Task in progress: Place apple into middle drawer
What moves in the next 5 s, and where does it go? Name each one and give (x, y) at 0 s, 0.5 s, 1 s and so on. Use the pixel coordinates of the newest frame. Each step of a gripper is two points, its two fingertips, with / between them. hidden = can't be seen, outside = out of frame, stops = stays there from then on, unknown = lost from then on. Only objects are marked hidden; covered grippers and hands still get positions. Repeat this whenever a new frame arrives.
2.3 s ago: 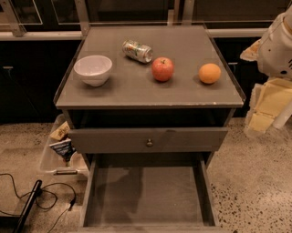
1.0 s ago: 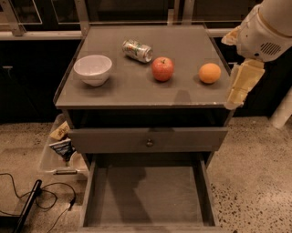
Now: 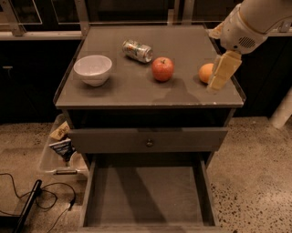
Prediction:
red apple: (162, 69) (162, 69) (162, 69) (162, 69) (162, 69) (162, 69) (162, 69) (162, 69) (164, 70) (167, 73) (170, 75)
robot gripper with yellow fingers: (212, 91)/(209, 35) (197, 83)/(198, 33) (184, 79)/(190, 36) (175, 80)/(182, 40) (168, 82)/(177, 45) (163, 84)/(172, 50) (161, 82)/(169, 53) (160, 79)/(166, 57) (161, 80)/(166, 59) (165, 84)/(168, 61) (168, 88)/(170, 63)

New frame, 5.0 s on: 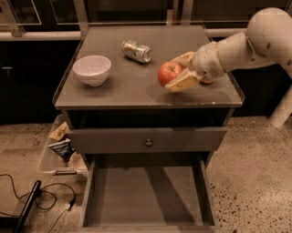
red apple: (170, 75) (177, 92) (183, 121) (178, 138) (168, 162) (157, 189) (155, 194) (156, 189) (160, 185) (161, 182) (158, 185)
robot gripper with yellow fingers: (168, 88)/(170, 63) (175, 108)/(176, 78) (180, 137)/(181, 107) (174, 153)/(176, 124) (164, 177)/(167, 150) (153, 203)/(157, 177) (151, 206)/(157, 182) (153, 201)/(159, 179) (156, 196)/(162, 175) (157, 193)/(164, 172) (155, 195)/(160, 174)

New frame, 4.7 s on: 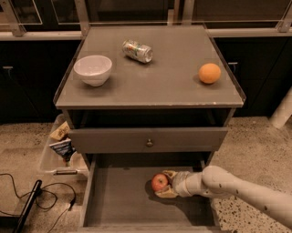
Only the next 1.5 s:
robot gripper with yellow fingers: (156, 193)/(163, 172) (154, 196)/(159, 175) stops

